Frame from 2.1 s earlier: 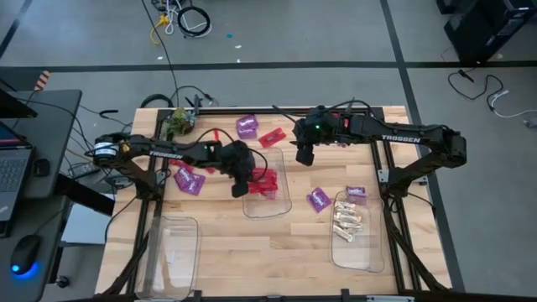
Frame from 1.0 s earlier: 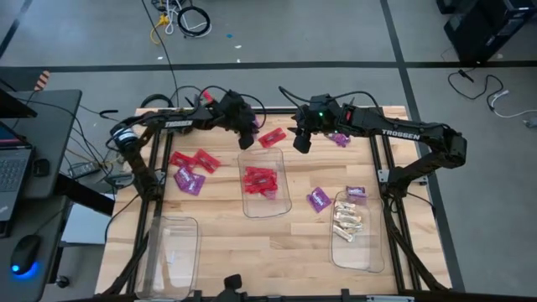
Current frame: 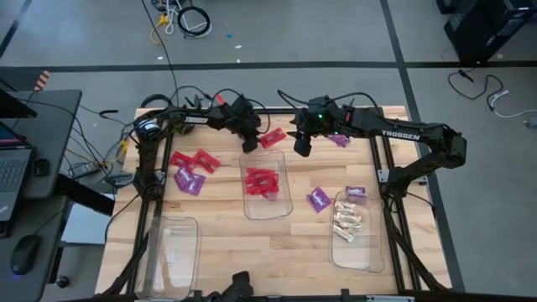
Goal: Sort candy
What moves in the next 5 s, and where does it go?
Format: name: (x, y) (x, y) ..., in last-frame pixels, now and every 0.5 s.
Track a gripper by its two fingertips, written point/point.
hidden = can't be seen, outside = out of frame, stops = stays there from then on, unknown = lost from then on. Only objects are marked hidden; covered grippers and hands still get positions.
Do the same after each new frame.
red candy packet: (272, 138) (272, 138) (271, 138) (270, 139) (269, 140) (270, 139) (268, 137) (268, 117) (265, 177) stops
robot's left gripper: (259, 134)/(261, 141) (263, 135)/(264, 141) (263, 134)/(265, 140) (261, 141)/(261, 141) (259, 136)/(259, 136) (260, 138)/(261, 146) (260, 137)/(260, 137) (257, 121)/(257, 121) (255, 173)/(255, 173) (256, 181)/(256, 184) (257, 171)/(257, 177)
robot's right gripper: (288, 133)/(291, 124) (287, 133)/(290, 124) (287, 133)/(291, 124) (288, 133)/(291, 124) (289, 134)/(291, 125) (289, 134)/(291, 125) (289, 134)/(292, 126) (292, 135)/(295, 127) (296, 132)/(299, 123) (298, 129)/(302, 121) (308, 119)/(313, 112)

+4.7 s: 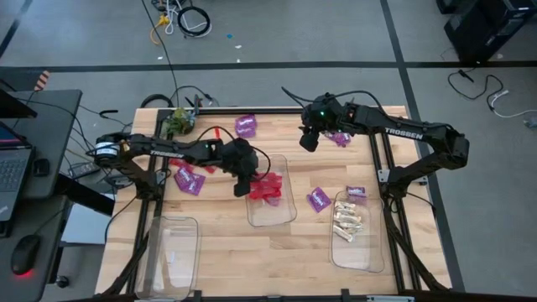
red candy packet: hidden (340, 122) (340, 122) (340, 122) (340, 122) (340, 122) (341, 122) (338, 122) (332, 122) (329, 122) (307, 128)
robot's left gripper: (258, 176)/(259, 181) (258, 166)/(258, 166) (255, 154)/(255, 154) (251, 145)/(251, 145) (249, 139)/(249, 139) (249, 139)/(249, 139) (248, 138)/(248, 138) (248, 139)/(248, 139) (248, 139)/(248, 139) (247, 139)/(247, 139) (247, 134)/(247, 134)
robot's right gripper: (300, 128)/(304, 120) (314, 116)/(320, 110) (322, 125)/(331, 119) (323, 129)/(334, 119) (321, 127)/(329, 123) (320, 126)/(333, 124) (324, 122)/(333, 121) (320, 125)/(321, 124) (309, 130)/(314, 127) (311, 130)/(317, 127) (300, 125)/(300, 125)

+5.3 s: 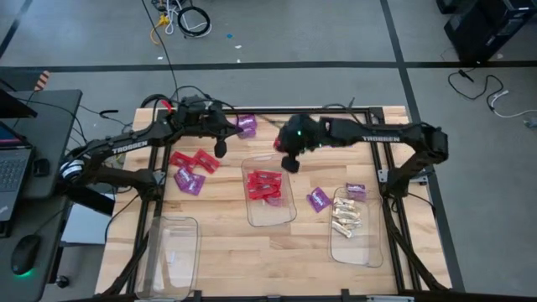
red candy packet: (279, 143) (267, 179) stops
robot's left gripper: (243, 129)/(243, 130) (241, 138)/(241, 138) (229, 148)/(229, 149) (218, 154)/(221, 160) (215, 157)/(221, 165) (215, 160)/(218, 164) (214, 158)/(214, 159) (207, 160)/(211, 167) (208, 161)/(209, 162) (225, 142)/(225, 142) (257, 176)/(257, 176)
robot's right gripper: (278, 149)/(278, 149) (268, 181)/(268, 181) (271, 182)/(271, 172) (274, 179)/(274, 166) (274, 179)/(274, 166) (275, 179)/(275, 166) (277, 178)/(277, 168) (277, 178)/(276, 167) (277, 178)/(277, 168) (287, 167)/(288, 156) (292, 163)/(294, 153)

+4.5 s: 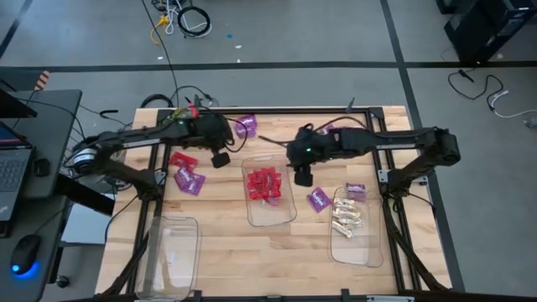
red candy packet: (183, 161) (183, 161) (183, 161) (183, 161) (183, 161) (183, 161) (183, 161) (182, 160) hidden hidden (234, 152)
robot's left gripper: (225, 142)/(225, 142) (257, 176)/(257, 176) (257, 183)/(256, 187) (237, 166)/(238, 168) (223, 147)/(223, 147) (207, 152)/(209, 154) (190, 157)/(198, 163) (187, 160)/(193, 166) (193, 160)/(193, 160) (207, 147)/(207, 147) (237, 143)/(237, 143)

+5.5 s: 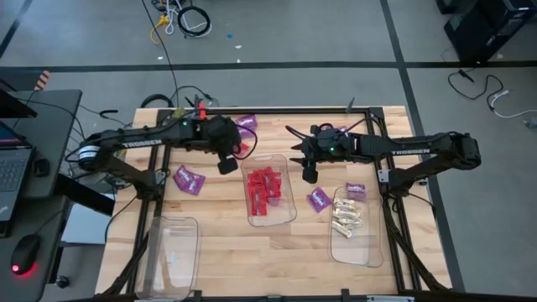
red candy packet: (238, 150) (237, 148) (238, 148) (238, 143) (238, 131) (246, 159) (261, 190) (273, 203) (274, 208) (274, 212) (274, 212)
robot's left gripper: (233, 145)/(234, 147) (232, 142)/(234, 148) (236, 147)/(238, 154) (237, 142)/(239, 147) (240, 130)/(240, 130) (251, 148)/(251, 148) (258, 183)/(257, 185) (240, 187)/(239, 190) (205, 179)/(205, 179) (191, 173)/(193, 176) (181, 175)/(186, 181)

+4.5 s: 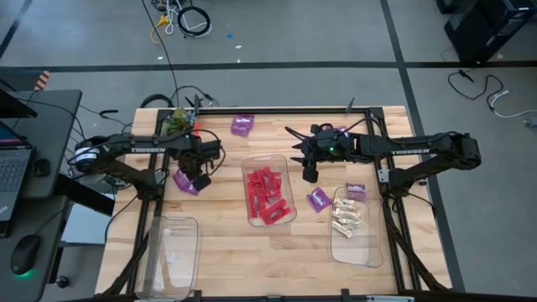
purple candy packet: (185, 177) (184, 177) (184, 177) (185, 176) (186, 175) (187, 174) (201, 171) (207, 175) (184, 215) (175, 239) (185, 249)
purple candy packet: (194, 184) (192, 185) (190, 185) (192, 185) (193, 184) (194, 183) (206, 178) stops
robot's left gripper: (191, 173)/(193, 176) (181, 175)/(186, 181) (187, 176)/(187, 177) (202, 168)/(202, 168) (194, 171)/(199, 177) (194, 169)/(198, 174) (208, 165)/(208, 165) (211, 166)/(211, 166) (194, 215)/(194, 215) (185, 237)/(185, 237) (182, 235)/(183, 239)

